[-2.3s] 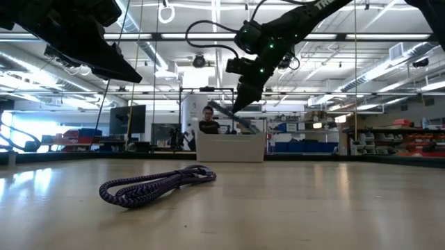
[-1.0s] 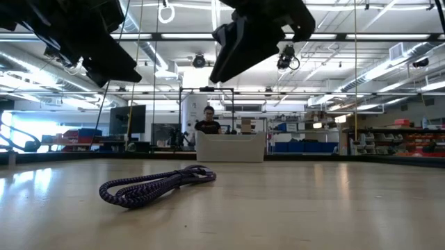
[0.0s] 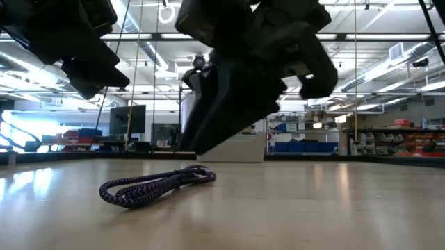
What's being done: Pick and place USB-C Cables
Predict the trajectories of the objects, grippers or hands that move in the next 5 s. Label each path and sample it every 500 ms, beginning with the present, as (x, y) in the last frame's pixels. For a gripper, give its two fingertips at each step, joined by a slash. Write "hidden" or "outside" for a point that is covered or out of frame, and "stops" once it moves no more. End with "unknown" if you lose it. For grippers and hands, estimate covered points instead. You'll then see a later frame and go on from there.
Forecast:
purple braided cable bundle: (157, 185) (161, 180) (164, 175) (167, 171) (168, 171) (191, 162) (212, 149) (220, 138) (223, 129) (226, 121) hidden
robot's right gripper: (200, 148)/(188, 145) (192, 172)/(182, 166) (203, 179)/(196, 173) (203, 176)/(202, 176) (204, 177)/(203, 176) (216, 163)/(215, 163) (227, 146)/(227, 146) (230, 141)/(230, 140) (231, 113)/(231, 113) (234, 116)/(234, 116) (231, 117)/(232, 116)

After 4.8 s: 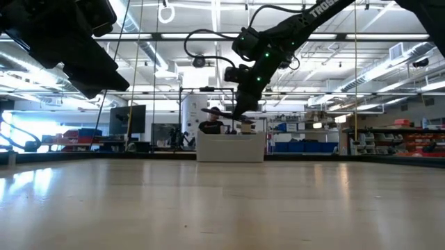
white plastic bin: (230, 147) (230, 147) (230, 147) (235, 147) (238, 147) (240, 147) stops
robot's left gripper: (126, 87)/(115, 70) (125, 87)/(114, 70) (124, 88)/(112, 71) (170, 83)/(177, 75) (181, 91)/(187, 88) (195, 126)/(198, 125) (199, 128)/(201, 127) (188, 136)/(189, 136) (179, 134)/(180, 134) (165, 110)/(165, 111) (160, 81)/(160, 81)
robot's right gripper: (233, 116)/(233, 116) (231, 118)/(233, 115) (234, 122)/(240, 123) (261, 133)/(268, 132) (267, 134)/(273, 133) (268, 136)/(274, 135) (272, 145)/(272, 145) (278, 149)/(278, 149) (287, 148)/(287, 148) (291, 146)/(292, 146) (294, 146)/(294, 146)

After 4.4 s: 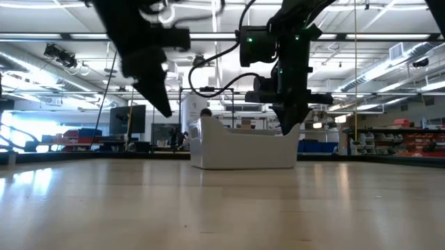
white plastic bin: (244, 147) (243, 147) (242, 147) (240, 147) (237, 147) stops
robot's left gripper: (170, 116)/(170, 116) (162, 82)/(162, 83) (155, 79)/(155, 79) (154, 78)/(154, 79) (154, 80)/(154, 80) (144, 113)/(144, 113) (147, 127)/(147, 127) (161, 131)/(160, 131) (175, 136)/(174, 136) (176, 137)/(176, 137) (171, 139)/(171, 139)
robot's right gripper: (291, 147)/(291, 147) (293, 146)/(293, 146) (298, 145)/(298, 145) (283, 138)/(292, 139) (275, 100)/(283, 101) (317, 113)/(315, 111) (307, 141)/(307, 140) (295, 141)/(295, 141) (290, 140)/(290, 140) (290, 140)/(290, 140) (295, 141)/(294, 141)

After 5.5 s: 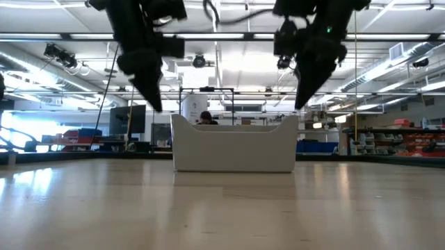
robot's left gripper: (158, 116)/(158, 116) (161, 38)/(160, 37) (158, 3)/(158, 2) (126, 2)/(126, 1) (111, 13)/(110, 12) outside (97, 3)/(95, 2) outside outside (101, 19)/(101, 19) (106, 37)/(105, 37)
robot's right gripper: (298, 112)/(298, 112) (304, 71)/(304, 71) (322, 52)/(322, 52) (322, 21)/(322, 21) (327, 11)/(326, 12) (338, 16)/(338, 16) (346, 39)/(345, 40) (351, 34)/(351, 34) (346, 37)/(346, 38) (344, 45)/(344, 45) (343, 49)/(342, 49)

